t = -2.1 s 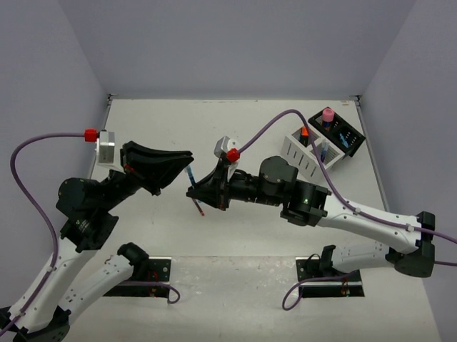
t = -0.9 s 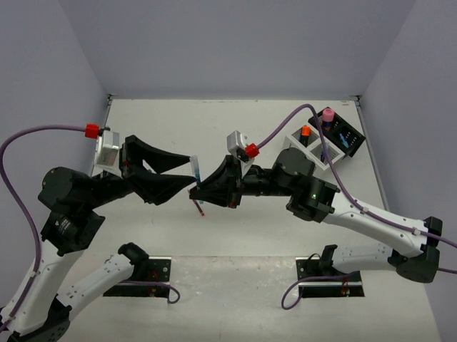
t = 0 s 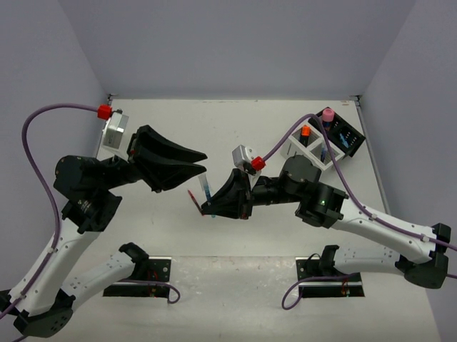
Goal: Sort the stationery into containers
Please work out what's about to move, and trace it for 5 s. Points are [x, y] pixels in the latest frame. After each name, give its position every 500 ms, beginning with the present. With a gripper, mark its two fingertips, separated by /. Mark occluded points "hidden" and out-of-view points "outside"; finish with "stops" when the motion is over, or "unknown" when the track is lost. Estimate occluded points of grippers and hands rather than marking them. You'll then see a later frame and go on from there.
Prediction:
blue pen with clear cap: [208, 194] [204, 191] [201, 188] [198, 186] [198, 186] [203, 188] [208, 188] [210, 183] [212, 192] [209, 205] [202, 209]
robot's left gripper: [204, 156]/[203, 166] [204, 164]/[203, 172] [201, 168]/[201, 169] [194, 161]/[195, 162] [194, 162]/[195, 163] [188, 157]/[195, 172] [197, 152]/[201, 170] [206, 159]/[207, 168] [210, 163]/[210, 166] [207, 190]/[207, 194] [199, 196]/[198, 199]
robot's right gripper: [201, 209]/[201, 207] [197, 205]/[197, 203] [196, 202]/[196, 200] [194, 195]/[195, 193] [194, 196]/[194, 194] [200, 193]/[200, 191] [202, 203]/[203, 202] [204, 195]/[205, 193] [205, 195]/[205, 194] [206, 218]/[206, 216] [201, 221]/[201, 219]

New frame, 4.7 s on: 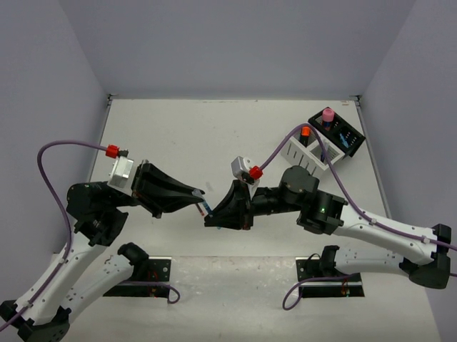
blue pen with clear cap: [208, 209] [199, 209] [198, 196] [203, 194] [205, 191] [208, 192] [211, 193] [210, 193] [208, 191] [206, 195] [205, 199]
robot's left gripper: [204, 195]/[203, 198] [195, 192]/[194, 204] [187, 158]/[193, 196] [177, 146]/[189, 177] [179, 144]/[190, 175] [203, 155]/[205, 176] [205, 170]/[205, 172] [207, 170]/[207, 172] [203, 173]/[203, 175] [197, 163]/[196, 183] [206, 170]/[205, 178]
robot's right gripper: [205, 220]/[204, 218] [196, 221]/[196, 219] [195, 208]/[195, 206] [200, 206]/[201, 204] [202, 202]/[203, 200] [205, 207]/[205, 205] [206, 206]/[206, 204] [203, 203]/[204, 201] [202, 203]/[202, 201] [199, 211]/[199, 209] [200, 214]/[200, 212]

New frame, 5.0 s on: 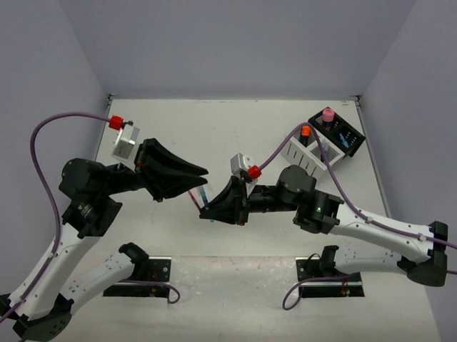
robot's left gripper: [207, 171]/[206, 177] [209, 176]/[209, 178] [206, 176]/[206, 177] [208, 171]/[209, 173] [200, 164]/[203, 187] [187, 158]/[193, 191] [204, 161]/[205, 190] [211, 179]/[211, 185] [209, 180]/[209, 181] [196, 150]/[200, 169] [213, 175]/[213, 175]
robot's right gripper: [200, 214]/[200, 212] [201, 211]/[201, 209] [203, 206]/[204, 204] [202, 204]/[202, 202] [206, 203]/[206, 201] [207, 210]/[208, 208] [203, 215]/[203, 213] [203, 211]/[204, 209] [203, 203]/[204, 201] [196, 211]/[197, 209] [198, 210]/[198, 208]

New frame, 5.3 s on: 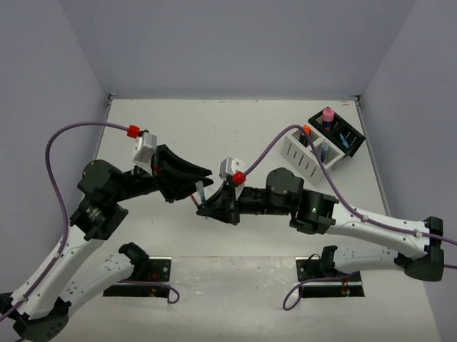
blue pen with clear cap: [203, 200] [201, 206] [202, 205] [203, 205] [203, 201] [202, 193] [203, 190] [211, 194] [210, 199] stops
robot's left gripper: [211, 173]/[212, 180] [202, 168]/[202, 169] [208, 184]/[208, 184] [208, 186]/[208, 186] [208, 189]/[208, 189] [207, 191]/[207, 191] [205, 193]/[205, 193] [193, 165]/[195, 182] [193, 160]/[196, 179] [212, 176]/[212, 182] [213, 179]/[213, 179]
robot's right gripper: [197, 209]/[198, 207] [197, 217]/[197, 215] [196, 215]/[197, 213] [197, 216]/[198, 214] [200, 215]/[200, 213] [201, 214]/[201, 212] [195, 199]/[196, 197] [204, 205]/[205, 203] [206, 208]/[206, 206] [203, 211]/[204, 209] [207, 210]/[208, 208]

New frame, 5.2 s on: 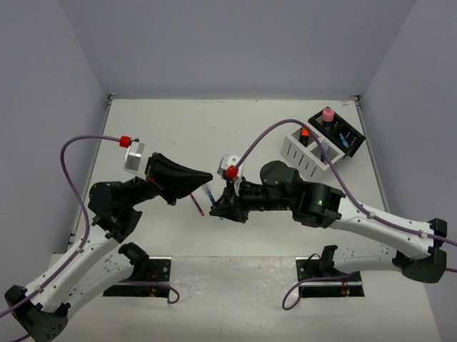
blue pen with clear cap: [213, 200] [225, 177] hidden hidden hidden hidden hidden [324, 151] stops
red pen: [196, 202] [196, 202] [196, 202] [196, 202] [196, 202] [196, 202] [196, 202] [196, 202] [196, 202] [198, 209] [205, 213]
robot's left gripper: [212, 178]/[212, 178] [200, 133]/[209, 152] [144, 151]/[166, 158] [154, 175]/[177, 186] [162, 180]/[185, 190] [156, 177]/[180, 184] [138, 177]/[165, 174] [116, 184]/[142, 173] [127, 179]/[153, 172] [130, 177]/[156, 171] [133, 177]/[159, 171]
robot's right gripper: [210, 209]/[211, 207] [213, 195]/[214, 194] [308, 132]/[310, 132] [328, 138]/[330, 138] [323, 141]/[329, 143] [322, 139]/[331, 143] [242, 161]/[255, 159] [189, 189]/[201, 184] [193, 201]/[200, 197] [194, 200]/[195, 199] [195, 205]/[196, 204]

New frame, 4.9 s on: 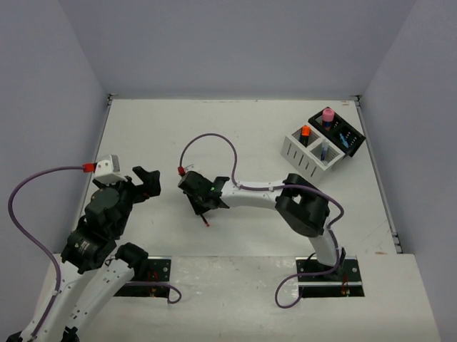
red pen: [201, 214] [223, 204] [249, 191] [274, 179] [273, 179] [271, 180] [261, 185] [231, 207] [217, 215] [217, 210] [217, 206]
clear pen cap: hidden hidden hidden [209, 187] [209, 187] [209, 187] hidden [213, 175] stops
robot's left gripper: [131, 177]/[157, 171] [138, 177]/[165, 172] [176, 173]/[200, 164] [200, 187]/[211, 180] [200, 189]/[210, 183] [203, 187]/[207, 185] [196, 190]/[198, 189] [204, 167]/[205, 167] [208, 176]/[208, 178] [207, 175]/[208, 177] [210, 173]/[211, 175]
robot's right gripper: [198, 209]/[199, 209] [211, 179]/[212, 179] [262, 170]/[263, 170] [274, 174]/[275, 174] [272, 174]/[273, 174] [271, 174]/[272, 174] [263, 180]/[264, 180] [227, 213]/[227, 212] [216, 206]/[217, 206] [215, 207]/[216, 206] [216, 202]/[216, 201]

